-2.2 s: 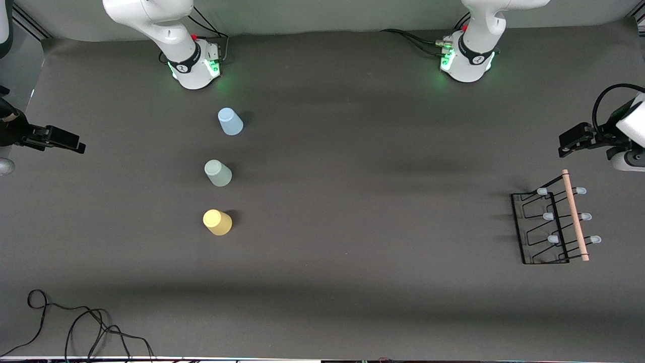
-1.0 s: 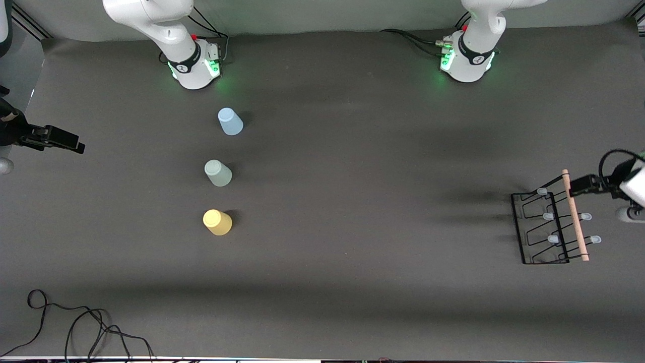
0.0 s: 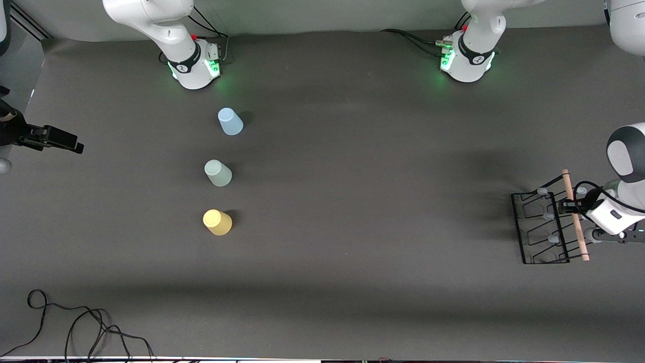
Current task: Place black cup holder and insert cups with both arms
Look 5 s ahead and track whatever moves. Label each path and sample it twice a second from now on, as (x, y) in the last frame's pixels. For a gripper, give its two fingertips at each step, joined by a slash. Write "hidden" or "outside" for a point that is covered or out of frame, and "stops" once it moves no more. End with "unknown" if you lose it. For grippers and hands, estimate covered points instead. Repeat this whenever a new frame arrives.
black wire cup holder with wooden handle: (552, 222) (548, 223) (512, 224) (433, 215) (380, 199) (333, 186) (301, 172) (296, 171) stops
robot's left gripper: (560, 210)/(573, 210) (565, 210)/(571, 210) (519, 209)/(525, 210) (438, 198)/(444, 198) (380, 178)/(386, 178) (323, 165)/(329, 165) (294, 150)/(299, 151) (286, 157)/(293, 157) (276, 161)/(306, 162) (348, 175)/(384, 173) (451, 206)/(488, 203)
robot's right gripper: (44, 147)/(80, 150) (41, 146)/(77, 150) (42, 146)/(78, 150) (42, 147)/(78, 150) (42, 147)/(78, 150) (41, 146)/(78, 150) (41, 146)/(77, 150) (41, 146)/(77, 150) (41, 146)/(78, 149) (96, 146)/(131, 151) (161, 159)/(188, 165)

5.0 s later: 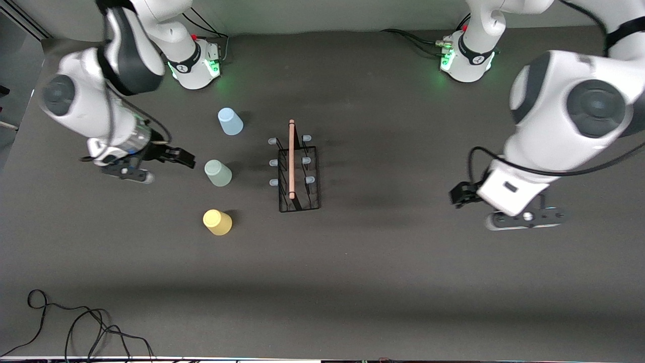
pale green cup: (218, 172) (218, 172) (219, 172) (221, 172) (220, 163) (228, 147) (250, 137) (266, 140) (275, 143) (275, 150) (275, 150)
robot's left gripper: (458, 204)/(496, 201) (521, 183)/(561, 183) (558, 169)/(600, 169) (555, 165)/(596, 166) (550, 164)/(592, 165) (549, 163)/(592, 165) (548, 160)/(591, 162) stops
robot's right gripper: (166, 160)/(192, 165) (191, 165)/(215, 169) (205, 173)/(229, 178) (212, 173)/(228, 176) (212, 168)/(228, 171) (205, 147)/(223, 150) (240, 135)/(258, 141) (255, 140)/(272, 146) (252, 138)/(275, 147) (217, 165)/(243, 172) (194, 217)/(221, 224)

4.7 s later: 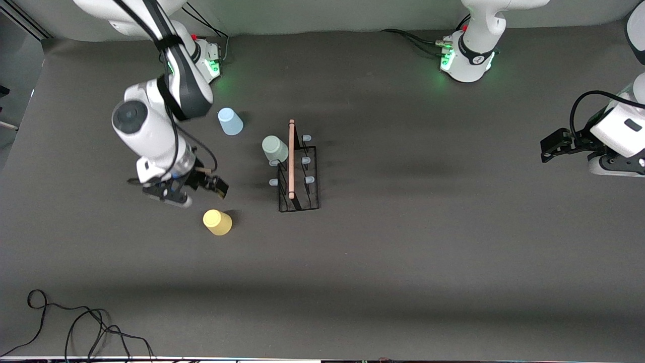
yellow cup: (218, 222) (218, 222) (218, 222) (218, 220) (219, 215) (232, 199) (255, 188) (271, 184) (277, 186) stops
robot's left gripper: (545, 159)/(588, 161) (540, 158)/(583, 161) (534, 157)/(577, 160) (534, 156)/(576, 159) (533, 155)/(575, 157) (531, 154)/(574, 156) (531, 152)/(573, 154) (530, 152)/(573, 154) (530, 152)/(572, 154) (528, 152)/(570, 154) (524, 152)/(566, 154)
robot's right gripper: (198, 187)/(224, 194) (192, 226)/(219, 232) (205, 227)/(231, 231) (204, 222)/(228, 225) (206, 217)/(227, 220) (226, 198)/(246, 202) (255, 182)/(276, 187) (259, 180)/(280, 186) (249, 180)/(276, 188) (163, 165)/(195, 172) (93, 149)/(126, 156)

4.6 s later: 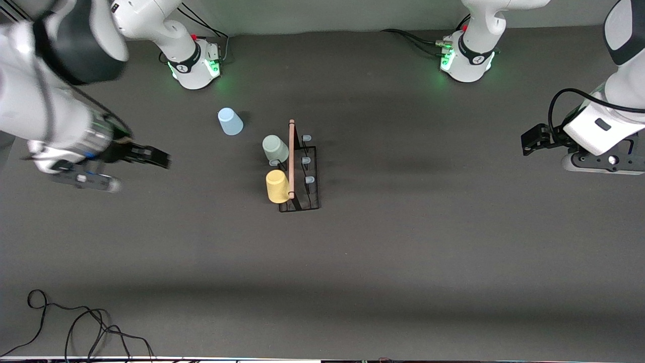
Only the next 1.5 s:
robot's right gripper: (136, 159)/(169, 165) (89, 149)/(121, 157) (86, 152)/(120, 158) (78, 153)/(112, 159)

